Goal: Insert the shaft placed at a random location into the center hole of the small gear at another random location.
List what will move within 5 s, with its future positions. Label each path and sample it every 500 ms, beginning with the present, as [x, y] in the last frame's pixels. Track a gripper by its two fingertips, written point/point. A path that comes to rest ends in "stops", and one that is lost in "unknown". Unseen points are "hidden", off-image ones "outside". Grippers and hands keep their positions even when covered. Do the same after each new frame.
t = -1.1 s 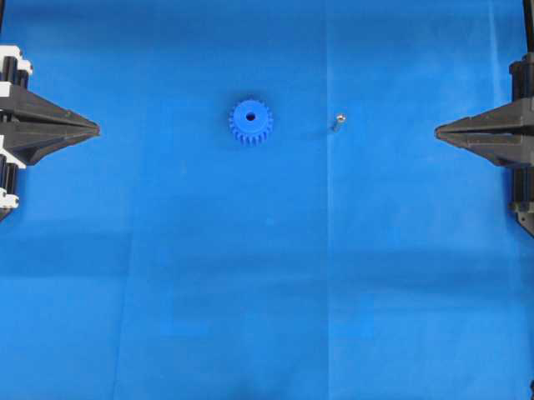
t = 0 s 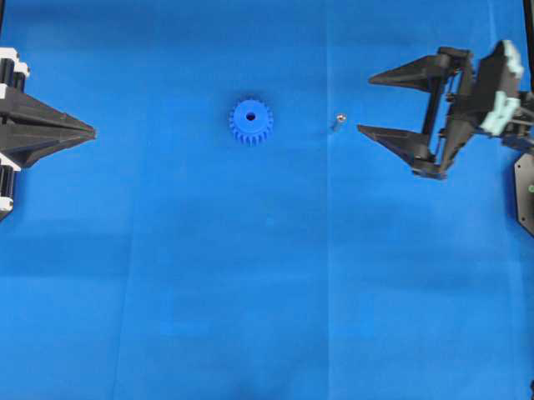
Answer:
small metal shaft: [339, 122] [339, 122] [339, 122] [339, 122] [344, 113] [333, 108] [282, 100] [249, 99] [249, 106] [249, 112] [250, 116]
robot's right gripper: [356, 127]/[369, 82] [328, 131]/[343, 94] [328, 127]/[339, 102] [332, 120]/[334, 116] [337, 112]/[339, 107] [329, 106]/[331, 101] [266, 98]/[268, 93] [235, 94]/[237, 89] [236, 106]/[237, 101] [236, 110]/[237, 105] [238, 115]/[239, 110]

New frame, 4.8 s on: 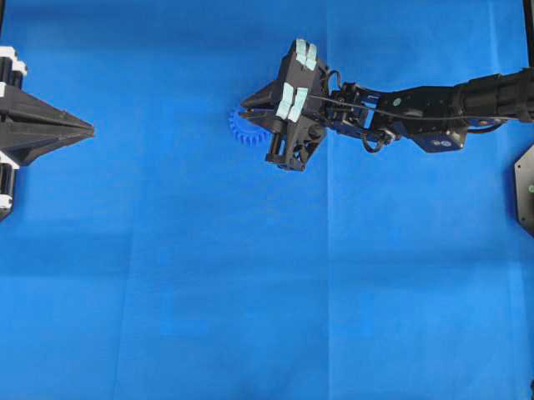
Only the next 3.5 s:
robot's right gripper: [237, 113]/[239, 109] [238, 116]/[240, 111] [236, 119]/[241, 107] [232, 132]/[246, 93] [229, 115]/[244, 73] [248, 124]/[261, 80] [340, 141]/[349, 95] [379, 145]/[386, 97]

